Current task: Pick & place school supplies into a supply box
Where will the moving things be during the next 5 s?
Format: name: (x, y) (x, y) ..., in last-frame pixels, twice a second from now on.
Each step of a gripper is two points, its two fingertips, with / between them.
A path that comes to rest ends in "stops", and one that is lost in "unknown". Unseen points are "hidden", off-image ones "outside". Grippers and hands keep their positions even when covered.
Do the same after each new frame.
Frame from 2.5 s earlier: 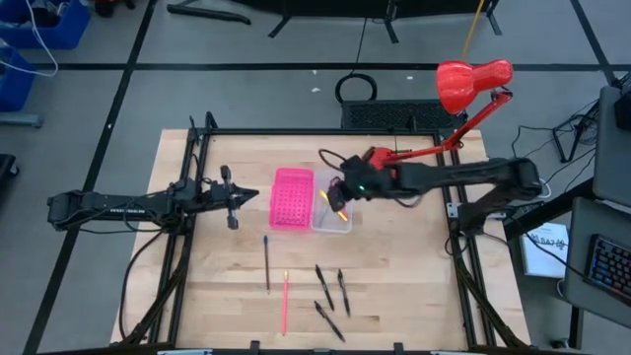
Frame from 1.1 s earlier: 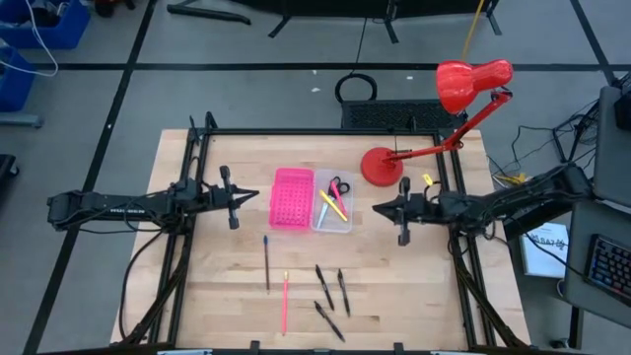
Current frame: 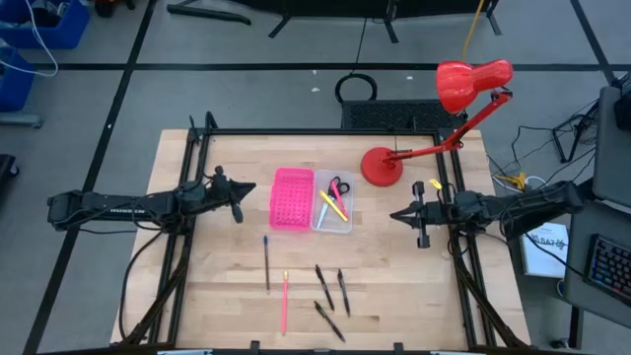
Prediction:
dark pencil with blue eraser: (266, 263) (266, 263) (266, 263) (266, 263) (266, 263) (266, 263) (266, 263) (267, 264) (269, 273) (292, 246) (321, 207)
robot's left gripper: (256, 184)/(257, 185) (256, 181)/(256, 181) (263, 201)/(263, 201) (263, 242)/(264, 242) (268, 245)/(273, 248) (258, 239)/(270, 244) (262, 237)/(273, 242) (269, 242)/(273, 243) (272, 245)/(273, 245) (307, 234)/(308, 235) (331, 176)/(332, 177)

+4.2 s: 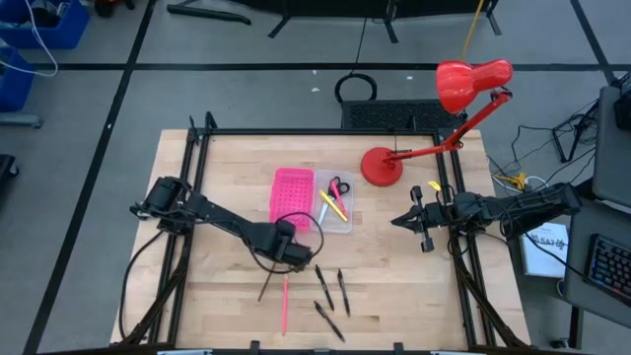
dark pencil with blue eraser: (270, 276) (306, 225) (328, 199) (325, 200) (324, 202) (320, 201) stops
robot's left gripper: (280, 250)/(281, 251) (319, 202)/(320, 203) (332, 171)/(334, 172) (331, 173)/(332, 173) (328, 175)/(330, 176) (325, 176)/(332, 179) (323, 173)/(331, 178) (313, 172)/(321, 177) (292, 244)/(292, 245) (287, 274)/(289, 276) (281, 271)/(292, 278)

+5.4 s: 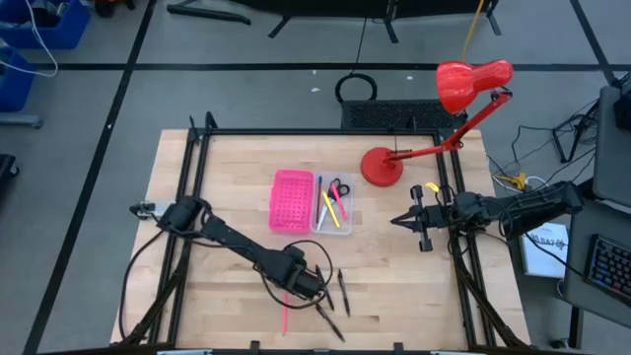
pink pencil: (285, 304) (285, 304) (283, 300) (299, 279) (322, 226) (326, 206) (324, 203) stops
robot's left gripper: (279, 275)/(290, 282) (287, 276)/(292, 280) (289, 277)/(291, 278) (306, 258)/(306, 258) (335, 204)/(336, 205) (334, 176)/(334, 176) (328, 179)/(328, 180) (322, 181)/(327, 182) (322, 182)/(329, 183) (321, 173)/(328, 175) (326, 177)/(332, 182)

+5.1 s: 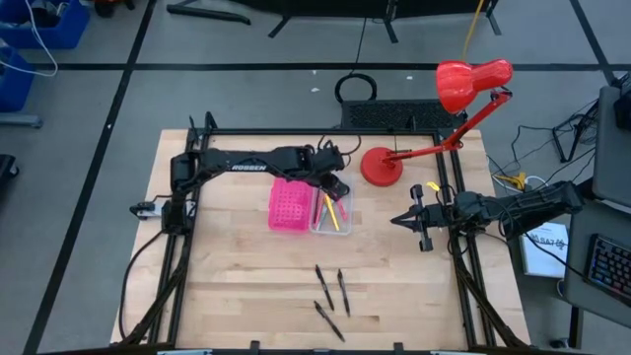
robot's left gripper: (328, 176)/(334, 181) (310, 160)/(311, 161) (266, 162)/(266, 163) (256, 182)/(256, 182) (252, 201)/(252, 201) (256, 211)/(256, 211) (255, 206)/(255, 208) (256, 194)/(256, 197) stops
robot's right gripper: (391, 220)/(391, 220) (390, 222)/(390, 222) (395, 234)/(395, 234) (396, 237)/(396, 237) (401, 231)/(401, 231) (393, 200)/(393, 200) (379, 202)/(379, 202) (347, 248)/(347, 248) (346, 296)/(346, 296) (342, 303)/(349, 298) (344, 302)/(354, 294)

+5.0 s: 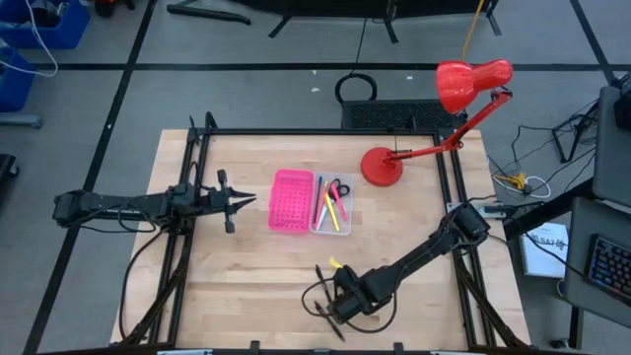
black pen: (343, 292) (343, 292) (346, 291) (350, 269) hidden (321, 205) (320, 204) stops
robot's right gripper: (344, 302)/(354, 294) (366, 286)/(371, 280) (366, 286)/(366, 285) (351, 273)/(352, 272) (323, 216)/(324, 216) (315, 203)/(316, 203) (316, 204)/(318, 204) (318, 208)/(321, 208) (315, 202)/(319, 201) (356, 185)/(356, 185) (382, 198)/(382, 198)

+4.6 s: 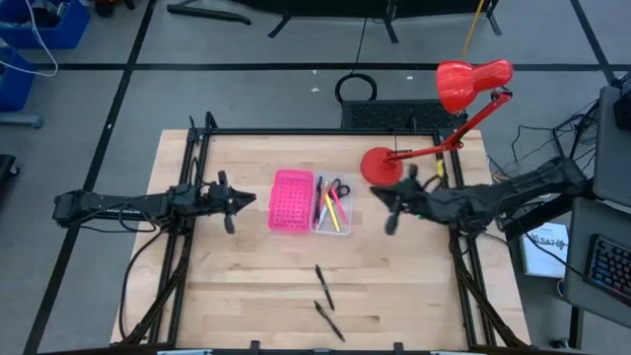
robot's right gripper: (369, 187)/(369, 187) (384, 198)/(384, 198) (384, 200)/(384, 200) (383, 202)/(383, 202) (352, 236)/(352, 236) (318, 278)/(318, 278) (322, 286)/(324, 285) (328, 295)/(335, 287) (321, 298)/(328, 290) (334, 290)/(339, 283) (349, 280)/(351, 274)

